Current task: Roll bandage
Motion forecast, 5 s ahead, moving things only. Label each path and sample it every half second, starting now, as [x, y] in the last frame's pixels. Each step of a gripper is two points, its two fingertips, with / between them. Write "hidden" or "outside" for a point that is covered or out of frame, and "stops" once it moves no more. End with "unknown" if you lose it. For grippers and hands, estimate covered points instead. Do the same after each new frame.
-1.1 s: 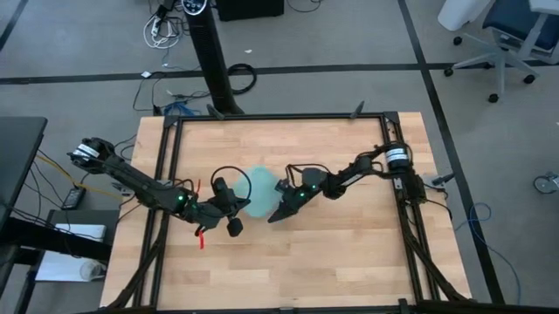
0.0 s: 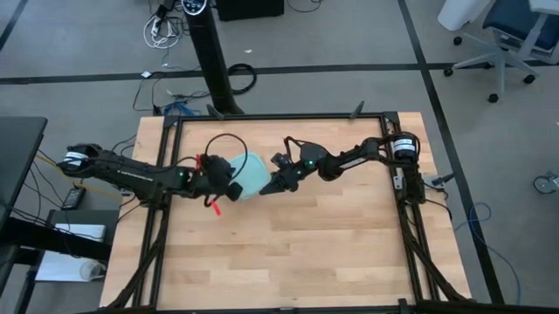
robot's left gripper: [235, 170]/[235, 170] [255, 204]/[255, 204] [257, 222]/[257, 223] [259, 217]/[259, 217] [258, 209]/[258, 209] [235, 202]/[235, 202] [218, 198]/[218, 198] [208, 194]/[208, 194] [215, 191]/[214, 191] [216, 183]/[216, 183] [216, 183]/[216, 184]
robot's right gripper: [259, 194]/[259, 194] [280, 191]/[280, 191] [322, 183]/[322, 182] [325, 191]/[325, 191] [329, 188]/[329, 188] [357, 178]/[357, 178] [374, 181]/[374, 181] [351, 192]/[351, 192] stops

